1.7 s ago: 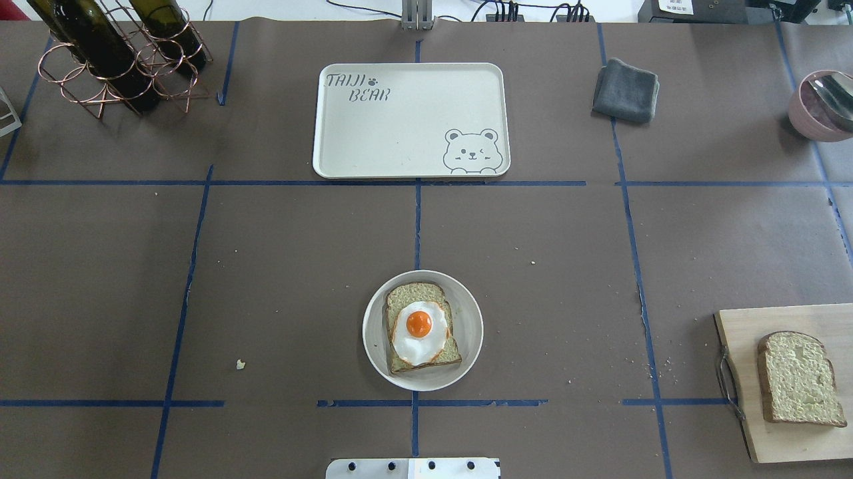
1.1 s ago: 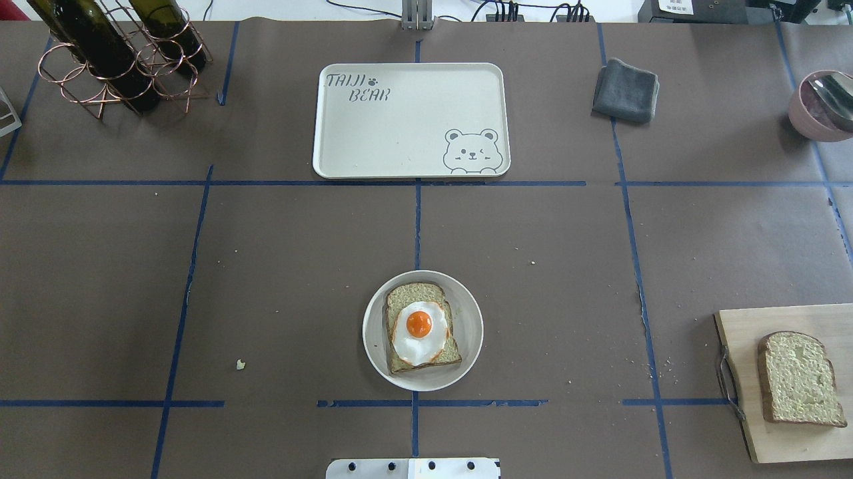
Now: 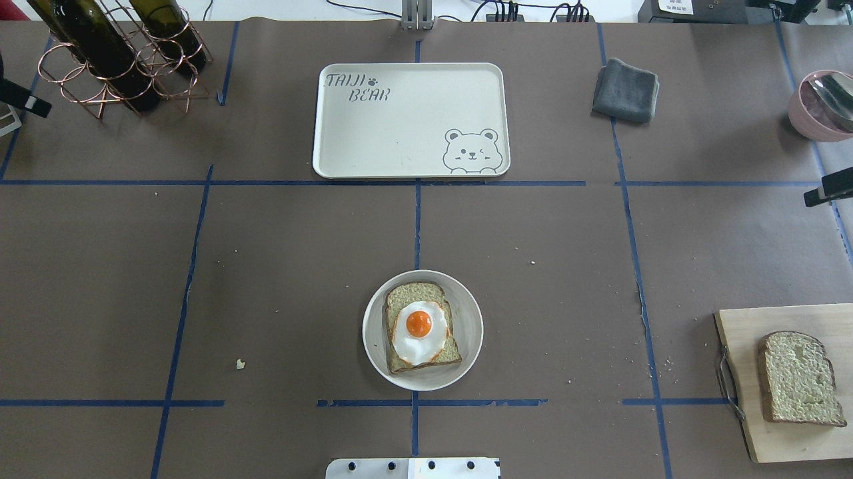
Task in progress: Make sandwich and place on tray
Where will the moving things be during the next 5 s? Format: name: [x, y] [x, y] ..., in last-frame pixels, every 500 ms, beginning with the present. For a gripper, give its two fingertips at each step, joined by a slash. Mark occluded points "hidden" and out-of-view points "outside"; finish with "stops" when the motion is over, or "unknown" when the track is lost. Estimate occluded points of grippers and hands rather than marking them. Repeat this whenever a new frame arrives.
plain bread slice: [801, 379] [801, 379] [801, 379] [801, 379] [802, 380] [803, 380] [808, 379] [792, 375] [766, 357] [682, 299] [553, 261]
robot's left gripper: [8, 95]/[48, 113] [120, 130]/[164, 135] [181, 163]/[227, 161] [200, 169]/[246, 165] stops
robot's right gripper: [806, 201]/[852, 206] [801, 272]/[847, 276] [807, 322]/[852, 327] [824, 361]/outside [812, 380]/outside [812, 389]/[844, 387] [820, 389]/[831, 389] [815, 384]/[820, 384] [785, 364]/[789, 364] [713, 303]/[717, 303] [562, 258]/[566, 259]

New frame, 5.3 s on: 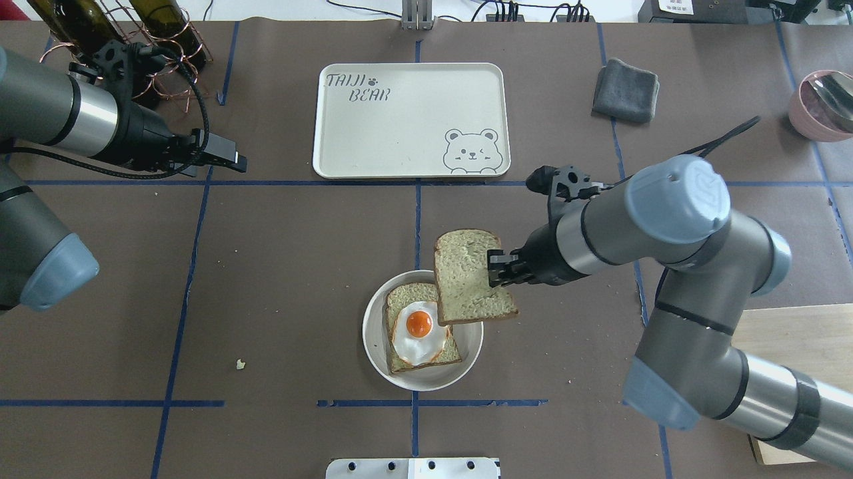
plain bread slice: [473, 277] [428, 308] [418, 315] [420, 314] [420, 314] [420, 314] [420, 314] [420, 314] [421, 314] [433, 316] [429, 265]
round white plate: [422, 330] [422, 330] [422, 330] [422, 330] [422, 330] [422, 330] [422, 330] [422, 330] [424, 330] [433, 333] [434, 283]
bread slice with fried egg: [421, 329] [421, 329] [421, 329] [421, 329] [421, 329] [421, 329] [421, 329] [421, 329] [422, 329] [431, 331] [431, 283]
robot's left gripper: [199, 170]/[244, 166] [199, 170]/[244, 166] [199, 170]/[245, 167] [224, 191]/[270, 186] [291, 274]/[338, 267] [340, 327]/[373, 323] [356, 338]/[377, 336] [362, 339]/[374, 338] [366, 340]/[375, 339] [375, 337]/[378, 337] [377, 307]/[379, 306]
robot's right gripper: [493, 281]/[497, 281] [444, 312]/[449, 312] [437, 317]/[449, 317] [439, 283]/[489, 291] [504, 239]/[558, 245] [577, 200]/[631, 195] [608, 194]/[661, 188] [622, 194]/[676, 189] [625, 191]/[679, 186] [639, 187]/[693, 182] [661, 182]/[715, 176]

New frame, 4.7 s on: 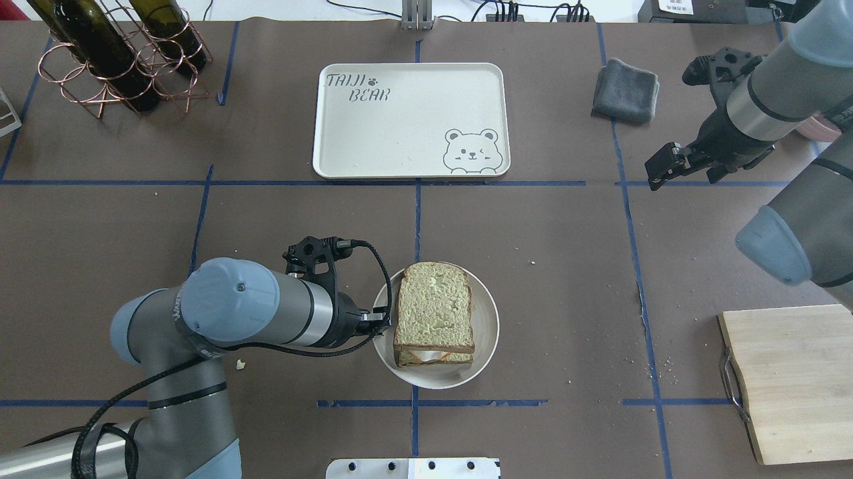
plain bread slice: [435, 307] [425, 233] [418, 178] [410, 126] [405, 89] [404, 93] [401, 99] stops
round white plate: [436, 326] [432, 250] [426, 194] [419, 141] [414, 102] [413, 106] stops
bread slice with fried egg: [433, 323] [430, 254] [423, 198] [417, 145] [411, 106] [410, 109] stops
robot's left gripper: [377, 328]/[379, 328] [376, 280]/[378, 279] [377, 194]/[379, 191] [381, 147]/[383, 145] [383, 141]/[384, 139] [377, 145]/[383, 137] [339, 172]/[366, 141] [279, 183]/[322, 160] [178, 159]/[229, 156] [3, 108]/[61, 130] outside
robot's right gripper: [651, 186]/[705, 179] [674, 177]/[728, 171] [738, 171]/[790, 162] [813, 166]/outside [820, 165]/outside [821, 168]/outside [820, 167]/outside [826, 169]/outside [842, 169]/outside outside outside

